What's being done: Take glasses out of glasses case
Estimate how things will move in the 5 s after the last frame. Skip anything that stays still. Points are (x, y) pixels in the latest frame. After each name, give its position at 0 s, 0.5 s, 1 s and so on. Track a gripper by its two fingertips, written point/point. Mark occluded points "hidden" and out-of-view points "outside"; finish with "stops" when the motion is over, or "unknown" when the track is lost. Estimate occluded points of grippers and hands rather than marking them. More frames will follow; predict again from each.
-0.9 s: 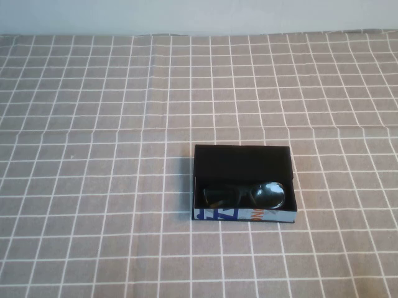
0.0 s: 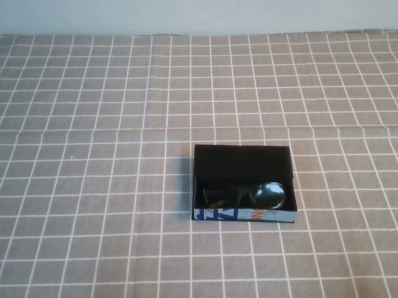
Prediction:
robot's right gripper: outside outside outside outside (347, 123)/(347, 123) (274, 170)/(274, 170) (250, 194)/(254, 177) (246, 208)/(248, 190) (243, 205)/(245, 188) (245, 197)/(247, 179) (245, 208)/(246, 192)

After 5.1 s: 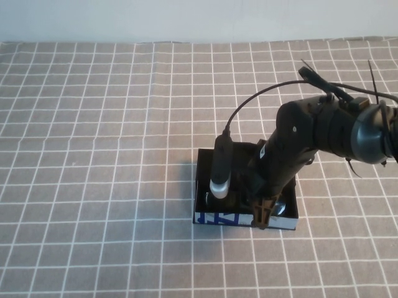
black glasses: (246, 202) (276, 180) (346, 179) (379, 208) (369, 227) (363, 225) (359, 224) stops
robot's right gripper: (245, 209)/(246, 194) (257, 184)/(259, 181) (331, 161)/(335, 160) (385, 200)/(389, 200) (372, 220)/(376, 220) (362, 194)/(378, 195) outside outside outside outside outside

